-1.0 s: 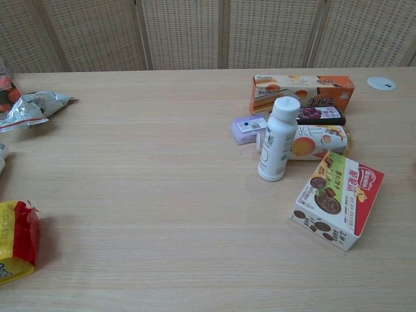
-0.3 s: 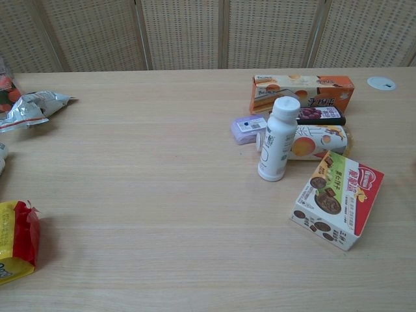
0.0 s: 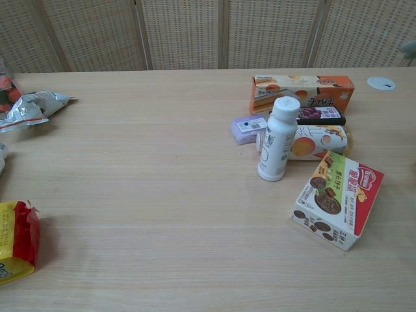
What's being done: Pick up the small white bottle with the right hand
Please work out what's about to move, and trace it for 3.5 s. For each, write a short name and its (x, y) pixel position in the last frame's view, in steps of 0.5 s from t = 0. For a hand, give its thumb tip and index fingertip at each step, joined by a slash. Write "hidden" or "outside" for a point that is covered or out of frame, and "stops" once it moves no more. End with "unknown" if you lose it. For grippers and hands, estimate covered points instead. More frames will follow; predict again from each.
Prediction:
small white bottle: (278, 139) (278, 139) (278, 139) (278, 139) (278, 141) (280, 135) (298, 81) (313, 23)
right robot hand: (415, 129)/(400, 49) (332, 142)/(315, 69) (296, 155)/(281, 90) (269, 153)/(259, 92) (259, 149)/(253, 114) (260, 138)/(266, 120) (277, 82)/(284, 64) (294, 10)/(302, 0)

